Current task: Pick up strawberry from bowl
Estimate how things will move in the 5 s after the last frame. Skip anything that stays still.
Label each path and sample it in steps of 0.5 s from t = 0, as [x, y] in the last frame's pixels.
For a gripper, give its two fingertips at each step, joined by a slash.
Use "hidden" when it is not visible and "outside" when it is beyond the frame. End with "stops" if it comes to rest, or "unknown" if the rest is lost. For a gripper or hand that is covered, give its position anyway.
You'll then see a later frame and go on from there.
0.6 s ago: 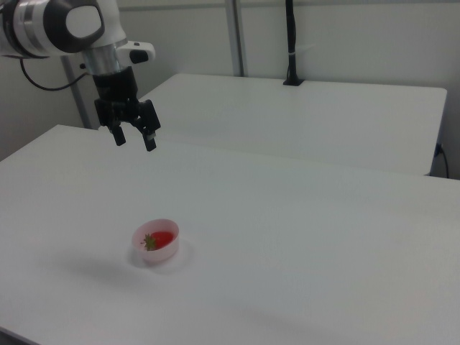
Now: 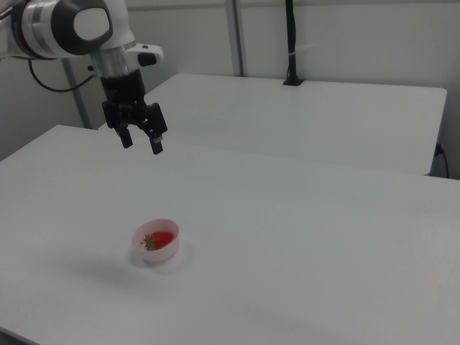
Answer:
red strawberry: [158, 241] [158, 241] [158, 241] [158, 241] [158, 240] [157, 232] [157, 222] [157, 212] [185, 212] [204, 219] [213, 230]
gripper: [158, 152]/[131, 147] [169, 172]/[142, 166] [169, 215]/[148, 206] [167, 236]/[154, 223] [168, 242]/[158, 231] [167, 246]/[159, 236] [163, 244]/[158, 237] [161, 219]/[154, 213] [196, 205]/[186, 200] [223, 231]/[213, 225] [244, 236]/[226, 226]

